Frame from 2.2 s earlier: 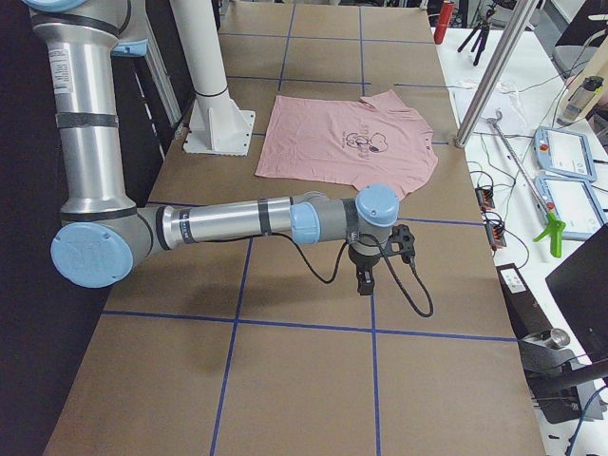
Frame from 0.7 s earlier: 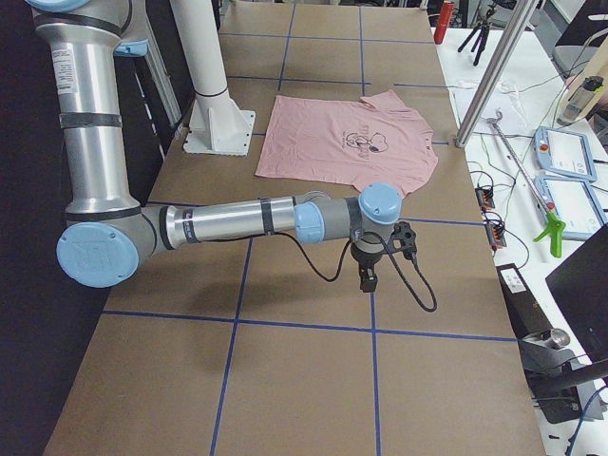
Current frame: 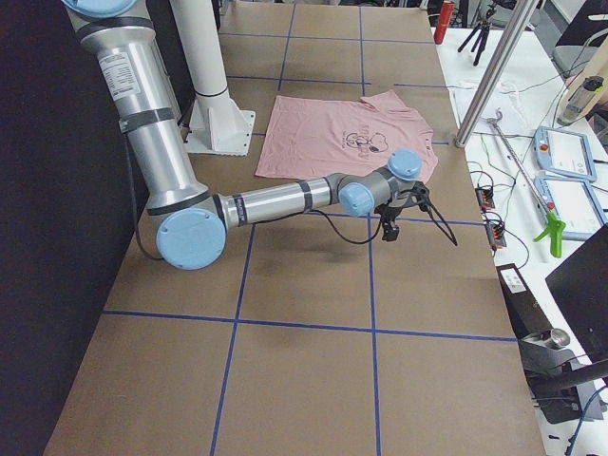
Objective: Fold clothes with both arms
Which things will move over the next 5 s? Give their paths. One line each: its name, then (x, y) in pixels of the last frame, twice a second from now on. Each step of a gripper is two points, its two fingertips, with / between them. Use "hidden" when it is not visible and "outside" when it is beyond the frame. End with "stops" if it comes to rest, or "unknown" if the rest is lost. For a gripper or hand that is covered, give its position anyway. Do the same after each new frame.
robot's left gripper: (364, 1)/(357, 7) (364, 5)/(359, 11) (365, 6)/(359, 12) (364, 6)/(358, 12) (364, 6)/(358, 13) (363, 8)/(357, 13) (362, 8)/(356, 13) (364, 7)/(358, 12) (374, 21)/(371, 25) (389, 57)/(387, 63) (395, 83)/(393, 92)
robot's right gripper: (376, 215)/(384, 240) (390, 195)/(390, 215) (388, 203)/(385, 218) (388, 206)/(384, 217) (385, 209)/(384, 215) (386, 204)/(386, 204) (392, 178)/(392, 178) (397, 170)/(397, 170) (400, 149)/(396, 164) (390, 145)/(385, 165) (378, 144)/(372, 165)

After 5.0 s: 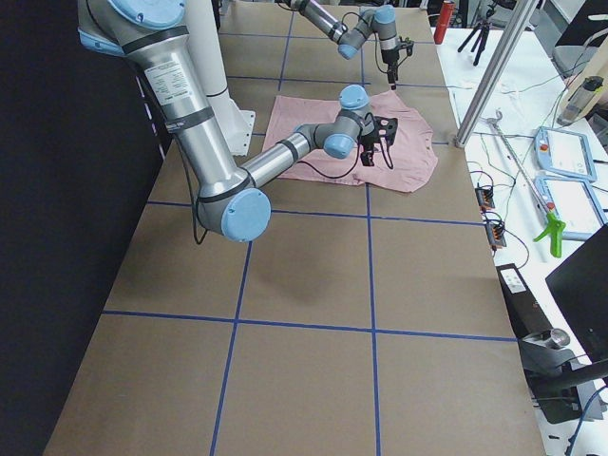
robot's left gripper: (395, 84)/(393, 93) (394, 91)/(392, 98) (393, 93)/(391, 97) (394, 95)/(394, 95) (393, 106)/(393, 106) (399, 111)/(399, 111) (398, 110)/(398, 113) (385, 92)/(384, 98) (364, 86)/(363, 90) (358, 83)/(357, 87) (358, 83)/(357, 86)
robot's right gripper: (377, 144)/(372, 165) (376, 144)/(371, 165) (375, 141)/(370, 163) (375, 141)/(370, 162) (375, 141)/(369, 162) (375, 141)/(369, 162) (375, 140)/(369, 161) (363, 130)/(356, 150) (321, 124)/(311, 141) (285, 148)/(274, 160) (270, 161)/(261, 168)

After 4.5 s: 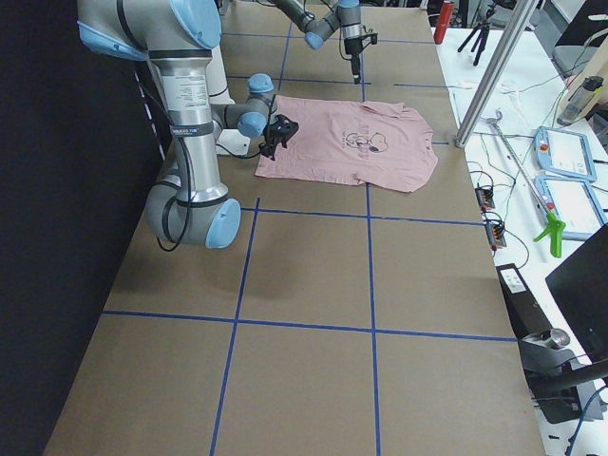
robot's left gripper: (358, 83)/(357, 87) (358, 83)/(357, 86) (358, 82)/(357, 86) (358, 82)/(357, 85) (358, 82)/(357, 85) (358, 81)/(357, 84) (356, 79)/(356, 82) (327, 76)/(328, 78) (295, 88)/(297, 93) (278, 95)/(281, 101) (274, 97)/(276, 102)
robot's right gripper: (285, 148)/(274, 160) (270, 161)/(261, 168) (265, 167)/(255, 175) (261, 170)/(251, 177) (259, 172)/(249, 179) (255, 174)/(255, 174) (255, 172)/(255, 172) stops

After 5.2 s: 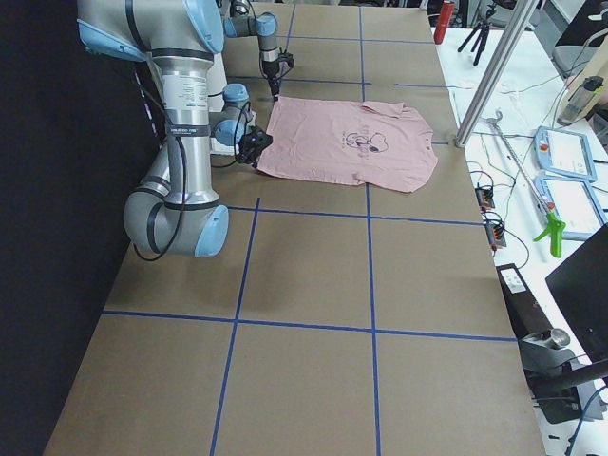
pink T-shirt: (347, 142) (347, 142) (347, 142) (345, 142) (343, 142) (351, 142) (366, 143) (373, 144) (376, 145) stops
robot's left gripper: (274, 97)/(276, 102) (274, 98)/(276, 102) (276, 98)/(276, 98) (269, 90)/(269, 90) (265, 86)/(266, 86) (306, 88)/(306, 88) (357, 90)/(357, 90) (386, 88)/(386, 88) (396, 95)/(396, 95) (400, 99)/(400, 99) (400, 100)/(400, 100)
robot's right gripper: (255, 167)/(255, 167) (256, 168)/(256, 168) (256, 168)/(256, 168) (249, 168)/(249, 168) (253, 161)/(253, 162) (292, 162)/(292, 162) (350, 167)/(350, 167) (385, 171)/(385, 171) (401, 175)/(401, 175) (410, 178)/(410, 178) (410, 179)/(410, 179)

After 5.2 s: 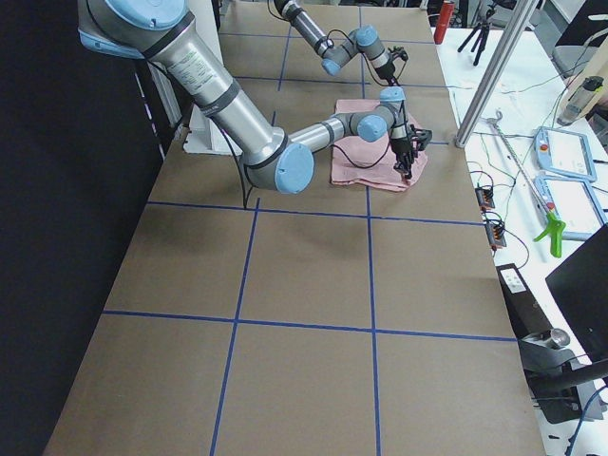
pink T-shirt: (378, 145) (378, 145) (378, 145) (378, 145) (378, 145) (378, 145) (376, 146) (367, 150) (344, 155) (319, 160) (294, 165)
robot's left gripper: (400, 99)/(400, 100) (403, 89)/(405, 92) (393, 75)/(398, 77) (388, 73)/(393, 75) (387, 74)/(392, 76) (387, 74)/(392, 76) (387, 74)/(392, 76) (387, 73)/(392, 75) (386, 72)/(390, 72) (363, 80)/(368, 80) (327, 93)/(332, 96)
robot's right gripper: (409, 178)/(408, 179) (408, 164)/(402, 176) (372, 159)/(363, 176) (349, 161)/(337, 176) (343, 169)/(332, 181) (339, 174)/(329, 184) (334, 180)/(333, 181) (318, 177)/(318, 177) (256, 162)/(256, 162) (220, 156)/(217, 159) (264, 149)/(248, 162)

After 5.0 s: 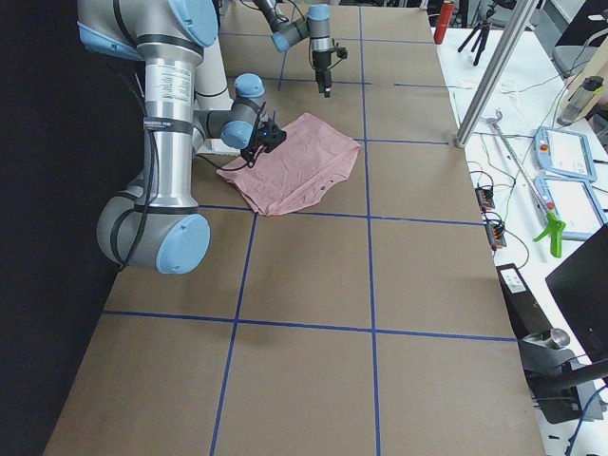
pink T-shirt: (292, 165) (292, 165) (292, 165) (292, 165) (295, 163) (298, 162) (301, 160) (326, 148) (349, 137) stops
robot's left gripper: (323, 95)/(328, 99) (300, 109)/(304, 117) (299, 112)/(302, 119) (301, 113)/(304, 119) (302, 115)/(304, 120) (304, 118)/(304, 118) (324, 109)/(324, 109) (373, 100)/(373, 101) (396, 100)/(398, 103) (385, 90)/(389, 95) (384, 90)/(387, 95)
robot's right gripper: (269, 149)/(252, 162) (295, 149)/(278, 165) (297, 153)/(280, 168) (297, 155)/(280, 170) (297, 155)/(279, 170) (296, 154)/(279, 169) (296, 155)/(279, 170) (299, 155)/(282, 170) (303, 147)/(286, 163) (302, 140)/(287, 154) (298, 141)/(283, 154)

